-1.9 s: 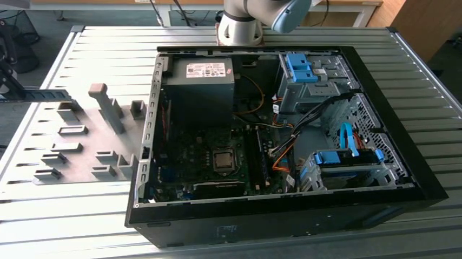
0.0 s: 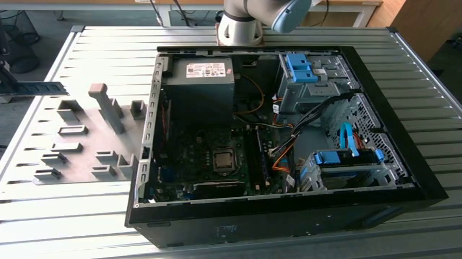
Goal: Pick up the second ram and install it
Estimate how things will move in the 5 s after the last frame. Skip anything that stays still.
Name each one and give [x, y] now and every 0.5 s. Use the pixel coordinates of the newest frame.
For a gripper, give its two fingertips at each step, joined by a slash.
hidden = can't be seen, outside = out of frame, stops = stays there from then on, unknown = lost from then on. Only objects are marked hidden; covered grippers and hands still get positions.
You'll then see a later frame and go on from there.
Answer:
RAM stick: [17, 89] [13, 84] [9, 80] [4, 76] [4, 76] [6, 76] [8, 76] [11, 76] [14, 76] [16, 76] [20, 76]
gripper: [16, 93]/[15, 95] [13, 90]/[12, 92] [8, 85]/[7, 87] [5, 81]/[3, 83] [5, 81]/[3, 83] [6, 81]/[5, 83] [8, 81]/[7, 83] [12, 81]/[10, 83] [14, 81]/[13, 83] [16, 81]/[15, 83] [21, 81]/[20, 83]

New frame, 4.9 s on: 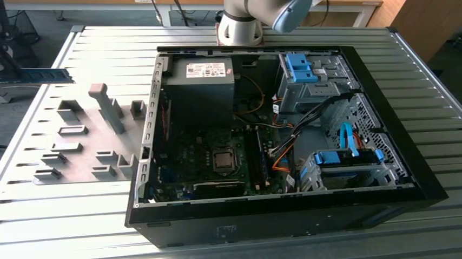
RAM stick: [19, 76] [27, 76] [36, 76] [43, 76] [48, 76] [56, 76] [64, 75] [72, 75] [79, 75] [87, 75] [94, 75]
gripper: [19, 81]/[18, 83] [27, 81]/[26, 83] [37, 80]/[36, 82] [45, 80]/[44, 82] [50, 80]/[49, 82] [56, 80]/[55, 82] [64, 80]/[63, 82] [72, 80]/[71, 82] [81, 80]/[80, 82] [88, 80]/[87, 82] [94, 80]/[93, 82]

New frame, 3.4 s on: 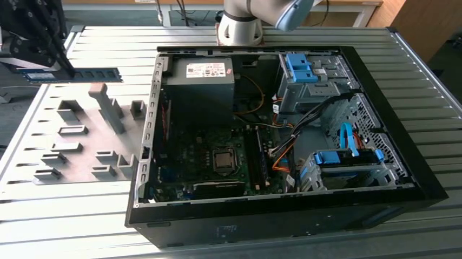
RAM stick: [70, 75] [78, 75] [85, 75] [93, 75] [100, 75] [107, 74] [114, 74] [123, 74] [132, 74] [144, 74] [157, 74]
gripper: [70, 80]/[70, 82] [79, 80]/[78, 82] [86, 80]/[86, 82] [93, 80]/[92, 82] [99, 80]/[98, 82] [106, 80]/[105, 82] [113, 80]/[113, 82] [121, 80]/[121, 82] [130, 79]/[130, 81] [142, 79]/[142, 81] [154, 79]/[154, 81]

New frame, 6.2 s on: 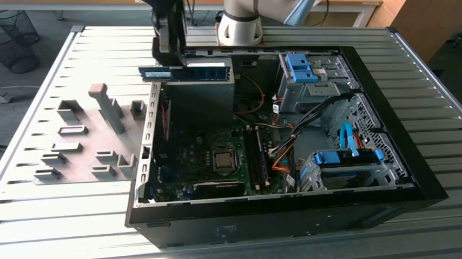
RAM stick: [185, 74] [196, 74] [207, 74] [217, 73] [227, 73] [236, 73] [245, 73] [254, 73] [258, 73] stops
gripper: [181, 79]/[181, 81] [192, 79]/[192, 81] [203, 79]/[203, 81] [213, 79]/[213, 81] [223, 79]/[223, 81] [232, 79]/[232, 81] [240, 79]/[240, 81] [249, 79]/[249, 81] [254, 79]/[254, 81] stops

